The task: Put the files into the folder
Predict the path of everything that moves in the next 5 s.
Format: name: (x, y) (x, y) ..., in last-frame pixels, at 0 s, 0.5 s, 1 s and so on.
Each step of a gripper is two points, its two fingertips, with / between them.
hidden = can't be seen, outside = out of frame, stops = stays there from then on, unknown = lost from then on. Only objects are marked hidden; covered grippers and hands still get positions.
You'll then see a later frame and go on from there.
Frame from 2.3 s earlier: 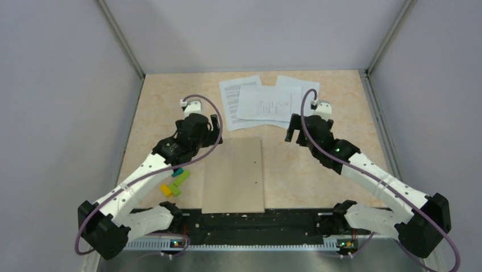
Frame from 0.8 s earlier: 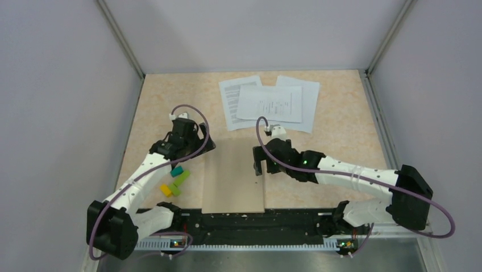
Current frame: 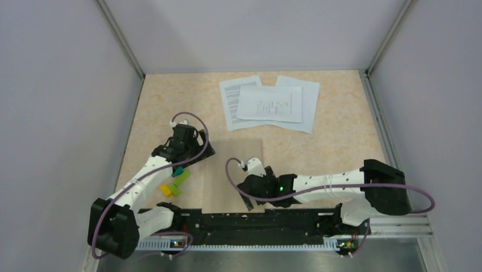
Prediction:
tan folder with metal clip: (233, 175) (233, 175) (234, 174) (235, 170) (234, 161) (234, 159) (233, 159) (232, 157) (234, 160) (244, 162) (245, 163)
robot's left gripper: (195, 160)/(213, 152) (192, 160)/(210, 150) (191, 160)/(209, 149) (194, 160)/(211, 149) (195, 160)/(211, 148) (206, 156)/(218, 143) (215, 149)/(215, 149) (222, 140)/(223, 139) (236, 139)/(249, 135) (266, 140)/(286, 140) (287, 152)/(306, 155)
robot's right gripper: (247, 199)/(266, 187) (248, 213)/(263, 195) (253, 206)/(264, 192) (256, 199)/(259, 195) (258, 192)/(258, 192) (257, 191)/(257, 191) (244, 201)/(260, 187) (249, 170)/(272, 160) (275, 136)/(297, 137) (291, 117)/(315, 121) (307, 108)/(333, 114)

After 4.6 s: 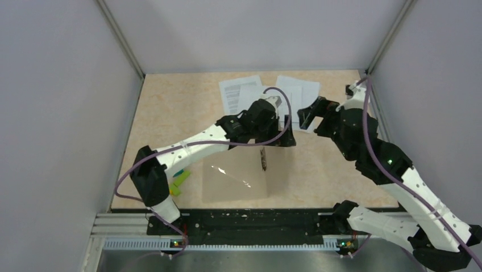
tan folder with metal clip: (247, 162) (245, 163) (252, 167) (252, 167) (252, 167) (258, 168) (266, 171) stops
robot's left gripper: (274, 142)/(295, 143) (289, 155)/(308, 159) (294, 155)/(312, 158) (237, 141)/(256, 137) (216, 144)/(235, 138) (214, 147)/(233, 141) (214, 146)/(233, 139) (218, 144)/(236, 137) (223, 149)/(240, 140) (226, 166)/(234, 161) (223, 170)/(229, 168)
robot's right gripper: (300, 110)/(324, 115) (306, 110)/(333, 115) (309, 114)/(336, 119) (283, 140)/(302, 142) (256, 155)/(272, 155) (257, 164)/(267, 163) (270, 170)/(275, 169) (269, 174)/(274, 173) stops

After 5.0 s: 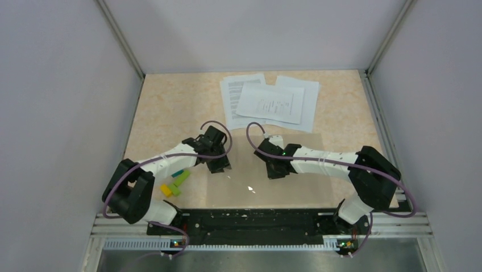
robot's left gripper: (223, 170)/(230, 167) (218, 171)/(222, 169) stops

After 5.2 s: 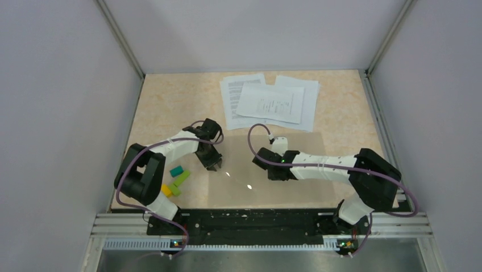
robot's left gripper: (215, 170)/(218, 168) (215, 170)/(218, 167) (212, 168)/(216, 166) (213, 150)/(227, 144) (215, 139)/(231, 134) (215, 137)/(231, 132) (217, 137)/(234, 131) (219, 136)/(234, 130) (221, 135)/(237, 129) (231, 95)/(245, 88) (242, 100)/(254, 93)
robot's right gripper: (277, 173)/(278, 173) (278, 171)/(279, 171) (278, 156)/(286, 156) (285, 174)/(286, 174) (271, 169)/(271, 169) (267, 152)/(268, 152) (268, 148)/(269, 148) (267, 156)/(268, 157) (264, 137)/(276, 139) (293, 100)/(305, 110) (291, 101)/(302, 112)

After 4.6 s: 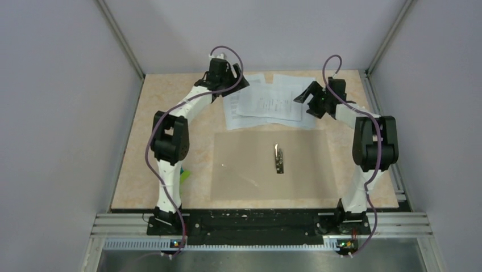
white sheet with sparse text: (270, 101) (268, 101) (267, 101) (267, 100) (261, 105) (258, 109) (263, 112) (268, 120) (269, 134) (264, 144) (261, 156)
robot's left gripper: (235, 91)/(248, 84) (243, 99)/(254, 92) (243, 100)/(255, 92) (244, 99)/(255, 91) (233, 115)/(241, 100) (247, 132)/(250, 115) (258, 137)/(261, 120) (257, 142)/(259, 131) (253, 142)/(255, 135) (250, 148)/(250, 148) (243, 155)/(243, 155)
robot's right gripper: (294, 100)/(305, 111) (291, 101)/(301, 112) (290, 101)/(293, 106) (290, 101)/(290, 101) (277, 101)/(277, 101) (271, 109)/(272, 109) (274, 114)/(275, 115) (282, 121)/(282, 121) (284, 140)/(284, 140) (281, 153)/(281, 153) (273, 153)/(288, 158)

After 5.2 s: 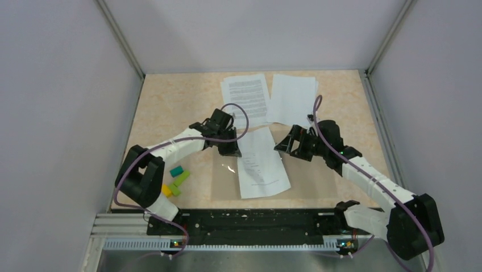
white sheet with sparse text: (261, 163) (258, 154) (258, 139) (266, 126) (270, 121) (269, 122) (267, 127) (267, 128) (266, 132) (266, 136) (266, 140)
robot's left gripper: (241, 155)/(241, 155) (246, 143)/(246, 143) (251, 135)/(251, 135) (246, 129)/(246, 129) (245, 117)/(245, 117) (243, 118)/(243, 118) (241, 124)/(241, 124) (242, 123)/(242, 123) (243, 128)/(243, 128) (243, 134)/(243, 134) (243, 137)/(243, 137)
robot's right gripper: (275, 147)/(290, 153) (272, 149)/(285, 152) (273, 136)/(282, 132) (276, 130)/(278, 121) (278, 132)/(278, 127) (278, 134)/(279, 133) (281, 127)/(281, 127) (280, 133)/(280, 133) (280, 135)/(280, 135) (278, 141)/(279, 141) (276, 145)/(276, 145)

